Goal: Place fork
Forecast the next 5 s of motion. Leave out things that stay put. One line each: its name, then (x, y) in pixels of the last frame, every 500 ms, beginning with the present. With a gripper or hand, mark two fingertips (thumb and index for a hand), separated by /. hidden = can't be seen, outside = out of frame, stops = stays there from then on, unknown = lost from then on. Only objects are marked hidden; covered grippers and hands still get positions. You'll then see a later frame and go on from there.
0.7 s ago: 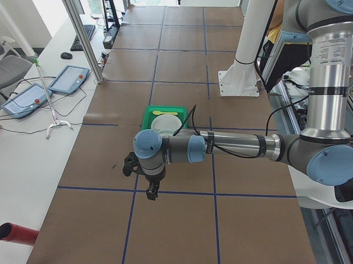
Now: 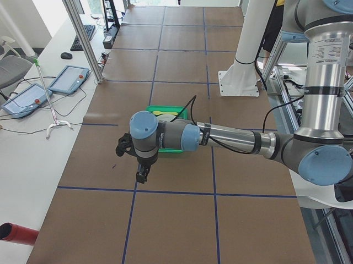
pale green plastic fork: hidden hidden (167, 131) (167, 131) (167, 131) (166, 131) (163, 131) (159, 131) (156, 131) (157, 135) (157, 138)
robot gripper: (140, 183)/(142, 181) (148, 155)/(149, 153) (156, 135)/(157, 133) (164, 136)/(164, 133) (167, 136)/(167, 133) (169, 136)/(170, 133) (166, 136)/(167, 133) (164, 135)/(164, 133) (161, 136)/(162, 134) (161, 139)/(162, 137) (162, 143)/(162, 141)
human hand on the left: outside outside outside outside outside outside outside outside (57, 45)/(57, 49) (63, 49)/(63, 52) (70, 52)/(70, 56)

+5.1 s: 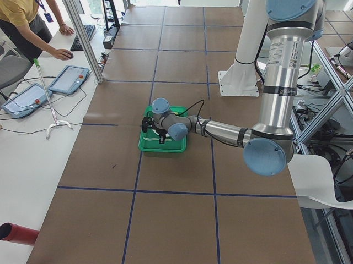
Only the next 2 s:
robot gripper: (162, 144)/(162, 141) (161, 148)/(162, 144) (156, 164)/(157, 160) (151, 180)/(152, 176) (146, 193)/(148, 189)
human hand on the right: (62, 34)/(67, 36) (63, 34)/(68, 35) (71, 31)/(76, 32) (79, 27)/(84, 28) (85, 25)/(90, 25)

